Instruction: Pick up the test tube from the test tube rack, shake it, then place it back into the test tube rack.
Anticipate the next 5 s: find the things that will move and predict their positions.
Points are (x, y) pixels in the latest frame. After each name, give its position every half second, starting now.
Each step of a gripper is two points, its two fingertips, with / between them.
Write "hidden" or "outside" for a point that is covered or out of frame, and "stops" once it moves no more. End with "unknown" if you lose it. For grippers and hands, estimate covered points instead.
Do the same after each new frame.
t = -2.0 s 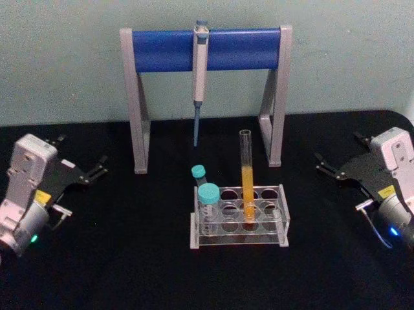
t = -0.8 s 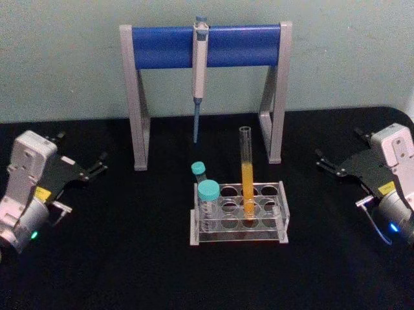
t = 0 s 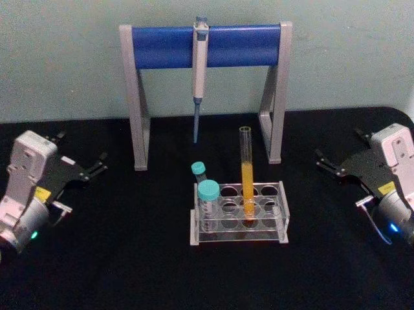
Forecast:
robot's right gripper: (322, 158)/(359, 137) (322, 158)/(359, 137) (322, 158)/(359, 137) (310, 161)/(346, 141) (282, 172)/(315, 151) (255, 186)/(285, 164) (239, 182)/(269, 160) (232, 177)/(261, 156) (227, 179)/(257, 159) (228, 179)/(257, 159) (233, 174)/(251, 162)

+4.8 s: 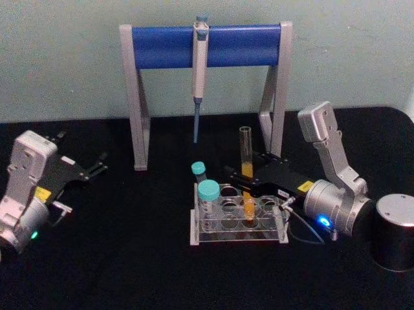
glass test tube with orange liquid: (247, 177) (247, 177) (248, 175) (252, 166) (256, 156) (261, 146) (266, 135) (271, 134) (251, 149) (251, 129) (261, 132)
robot's right gripper: (230, 176)/(254, 160) (237, 172)/(248, 165) (240, 171)/(247, 166) (241, 166)/(248, 161) (247, 154)/(255, 148) (249, 128)/(257, 122) (243, 120)/(251, 115) (264, 129)/(272, 124) (241, 148)/(248, 143) (241, 123)/(249, 119) (254, 123)/(262, 118)

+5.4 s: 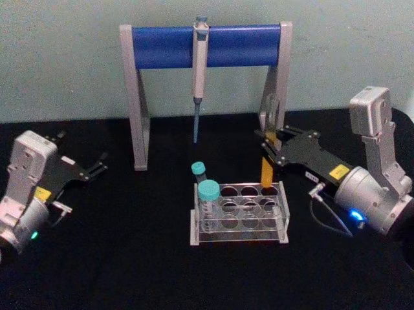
glass test tube with orange liquid: (270, 140) (246, 151) (249, 128) (260, 124) (263, 139) (264, 157) (249, 148) (245, 134) (257, 128) stops
robot's right gripper: (261, 138)/(269, 133) (238, 149)/(245, 143) (237, 124)/(245, 119) (252, 121)/(260, 116) (261, 124)/(269, 119) (264, 146)/(271, 141) (228, 146)/(236, 140) (236, 125)/(244, 120) (250, 122)/(258, 118) stops

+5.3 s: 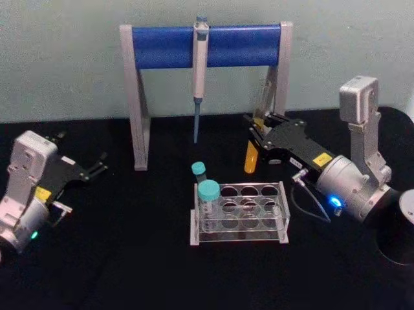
glass test tube with orange liquid: (258, 127) (258, 136) (258, 145) (257, 154) (256, 163) (254, 172) (252, 176) (251, 178) (250, 180) (245, 179) (245, 178)
robot's right gripper: (249, 124)/(257, 119) (247, 136)/(254, 130) (248, 148)/(256, 143) (249, 152)/(256, 146) (247, 159)/(254, 154) (246, 166)/(253, 161) (244, 174)/(252, 169) (245, 176)/(252, 171) (243, 177)/(253, 170) (235, 182)/(260, 164) (232, 184)/(263, 162)

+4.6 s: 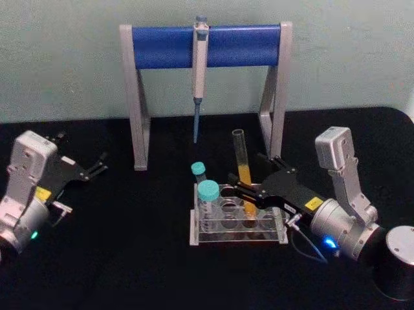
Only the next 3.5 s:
robot's right gripper: (234, 183)/(261, 163) (235, 184)/(266, 161) (274, 186)/(307, 164) (306, 188)/(344, 174) (298, 200)/(334, 188) stops

